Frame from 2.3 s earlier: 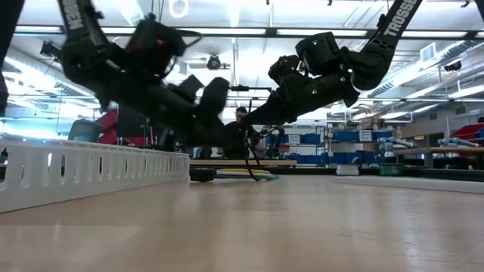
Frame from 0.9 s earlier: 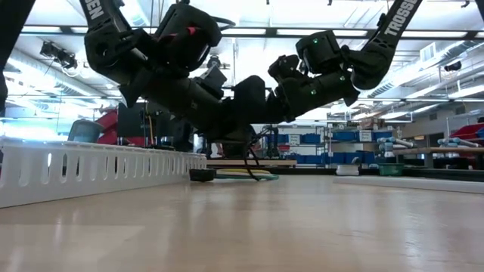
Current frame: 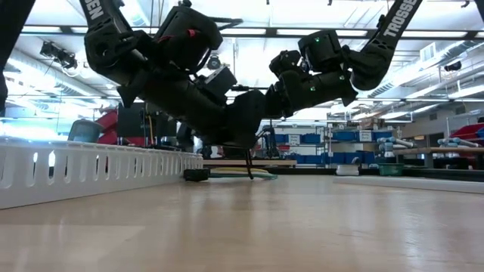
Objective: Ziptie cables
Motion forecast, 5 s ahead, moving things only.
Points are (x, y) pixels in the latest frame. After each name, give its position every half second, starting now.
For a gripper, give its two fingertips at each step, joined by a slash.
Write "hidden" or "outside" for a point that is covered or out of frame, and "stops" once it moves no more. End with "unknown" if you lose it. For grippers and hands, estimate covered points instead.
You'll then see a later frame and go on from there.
multicolored cable bundle: (233, 174) (233, 174) (233, 175) (233, 175) (233, 175) (233, 175) (233, 175) (232, 175) (231, 175) (230, 169) (231, 160)
black zip tie: (249, 148) (250, 149) (250, 150) (251, 150) (249, 150) (249, 150) (249, 150) (248, 150) (247, 150) (249, 133) (252, 112)
robot's left gripper: (252, 144)/(255, 144) (251, 137)/(256, 137) (247, 135)/(253, 135) (246, 135)/(252, 135) (241, 143)/(247, 142) (247, 136)/(252, 135) (247, 137)/(252, 136) (246, 140)/(250, 140) (246, 141)/(248, 141) (244, 146)/(246, 146) (244, 148)/(245, 148)
robot's right gripper: (239, 111)/(239, 111) (244, 121)/(244, 121) (247, 129)/(247, 129) (240, 117)/(240, 117) (239, 114)/(239, 114) (241, 118)/(241, 118) (240, 115)/(240, 115) (240, 114)/(240, 114) (240, 114)/(240, 114) (246, 90)/(246, 90) (254, 79)/(254, 79)

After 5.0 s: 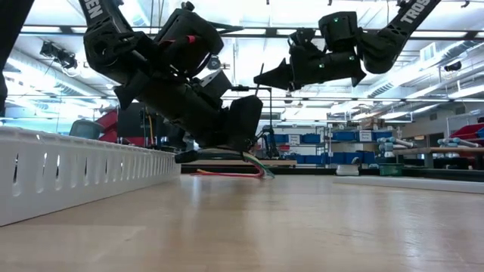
multicolored cable bundle: (231, 160) (227, 163) (224, 173) (224, 173) (224, 173) (224, 173) (226, 166) (231, 155) (235, 144) (206, 132) (174, 135)
black zip tie: (252, 112) (253, 112) (253, 141) (254, 150) (252, 149) (265, 165) (270, 157) (266, 132) (262, 106) (227, 119) (208, 157)
robot's left gripper: (244, 148)/(245, 148) (239, 154)/(241, 154) (237, 155)/(248, 154) (252, 131)/(267, 127) (239, 81)/(251, 78) (210, 106)/(216, 109) (203, 140)/(205, 139) (193, 178)/(192, 181) (206, 135)/(206, 135) (160, 106)/(161, 106) (129, 112)/(131, 112)
robot's right gripper: (254, 79)/(254, 79) (262, 73)/(262, 73) (269, 102)/(269, 103) (295, 141)/(295, 142) (322, 171)/(322, 172) (318, 161)/(317, 162) (318, 161)/(317, 162) (318, 160)/(316, 162) (316, 158)/(315, 159) stops

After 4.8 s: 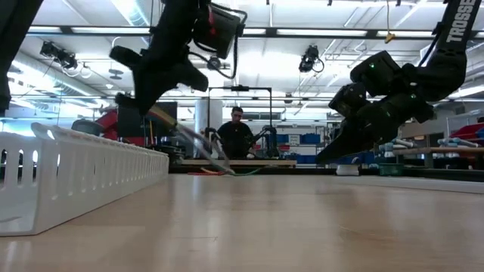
multicolored cable bundle: (191, 138) (150, 129) (161, 136) (172, 142) (200, 149) (197, 168) (193, 178) stops
black zip tie: (213, 152) (200, 164) (242, 172) (283, 179) (324, 184) (329, 187) stops
white slotted cable duct: (76, 173) (76, 173) (71, 176) (67, 179) stops
robot's left gripper: (139, 113)/(140, 114) (108, 104)/(110, 105) (114, 101)/(117, 101) (167, 144)/(170, 144) (201, 137)/(213, 134) (195, 170)/(207, 170) (215, 161)/(236, 164) (196, 89)/(207, 97) (165, 105)/(169, 107) (125, 122)/(119, 120) (98, 130)/(84, 127)
robot's right gripper: (317, 157)/(315, 158) (319, 157)/(316, 158) (331, 170)/(327, 171) (337, 165)/(332, 166) (333, 160)/(329, 161) (318, 142)/(315, 144) (312, 127)/(309, 131) (304, 119)/(304, 119) (265, 103)/(265, 103) (203, 120)/(203, 120) (195, 157)/(197, 158)

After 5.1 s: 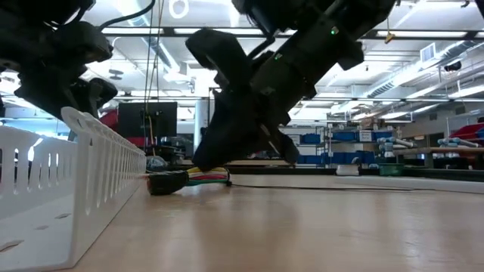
multicolored cable bundle: (193, 178) (192, 178) (174, 178) (156, 178) (156, 178) (144, 179) (201, 180) (226, 180) stops
black zip tie: (327, 188) (327, 188) (320, 191) (314, 194) (314, 194) (311, 194) (335, 181) (346, 181) (344, 187) (343, 186) (334, 184)
white slotted cable duct: (68, 181) (68, 181) (63, 175) (58, 169) stops
robot's right gripper: (196, 161)/(200, 164) (189, 154)/(205, 171) (193, 174)/(214, 187) (155, 136)/(173, 149) (153, 144)/(170, 155) (97, 179)/(111, 195) (238, 170)/(248, 173) (241, 109)/(249, 113) (207, 124)/(218, 130) (219, 150)/(252, 160) (239, 199)/(262, 202)

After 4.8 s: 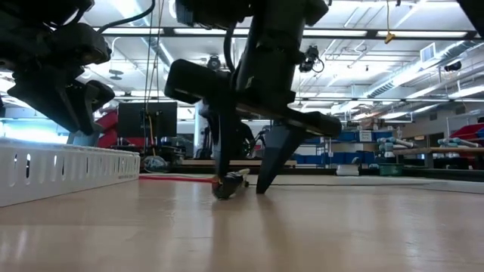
multicolored cable bundle: (218, 181) (231, 180) (230, 161) (201, 125) (207, 116) (212, 109) (210, 107) (204, 99) (212, 97) (221, 99) (234, 119)
black zip tie: (340, 184) (325, 184) (284, 157) (246, 119) (246, 114) (249, 111) (256, 109) (257, 99) (265, 95) (274, 97) (286, 123)
white slotted cable duct: (60, 168) (60, 168) (60, 168) (59, 168) (84, 170) (103, 171) (101, 171) (121, 171) (248, 173) (349, 175) (349, 175)
robot's left gripper: (91, 133)/(77, 130) (108, 119)/(96, 117) (78, 91)/(67, 87) (48, 165)/(39, 164) (141, 157)/(139, 156) (94, 147)/(87, 144) (25, 178)/(18, 174) outside (222, 180)/(224, 179) (210, 147)/(212, 147) (181, 124)/(182, 125)
robot's right gripper: (228, 200)/(265, 206) (251, 195)/(254, 195) (276, 164)/(276, 164) (237, 112)/(237, 112) (222, 83)/(222, 83) (239, 94)/(240, 94) (247, 93)/(247, 93) (252, 74)/(252, 74) (267, 64)/(267, 65) (289, 72)/(289, 72) (308, 101)/(309, 101)

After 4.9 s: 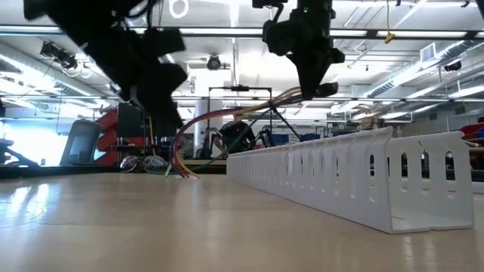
multicolored cable bundle: (233, 116) (235, 123) (234, 124) (233, 126) (247, 136) (249, 138) (258, 139) (269, 143) stops
black zip tie: (286, 122) (287, 123) (286, 122) (288, 122) (295, 133) (295, 144) (295, 150) (292, 157) (290, 159) stops
white slotted cable duct: (349, 175) (349, 175) (349, 175) (352, 175) (366, 176) (359, 174) (356, 174) stops
robot's left gripper: (182, 124)/(184, 125) (197, 128)/(197, 128) (195, 142)/(195, 142) (200, 152)/(200, 152) (213, 154)/(213, 154) (210, 161)/(210, 161) (209, 163)/(209, 163) (221, 150)/(221, 150) (216, 135)/(213, 135) (228, 143)/(218, 148) (234, 155)/(229, 159)
robot's right gripper: (304, 100)/(304, 100) (309, 100)/(309, 100) (294, 98)/(295, 98) (279, 92)/(279, 92) (282, 110)/(282, 111) (282, 104)/(282, 104) (305, 103)/(305, 103) (312, 140)/(312, 140) (311, 141)/(311, 142) (306, 141)/(306, 141) (302, 140)/(302, 140)

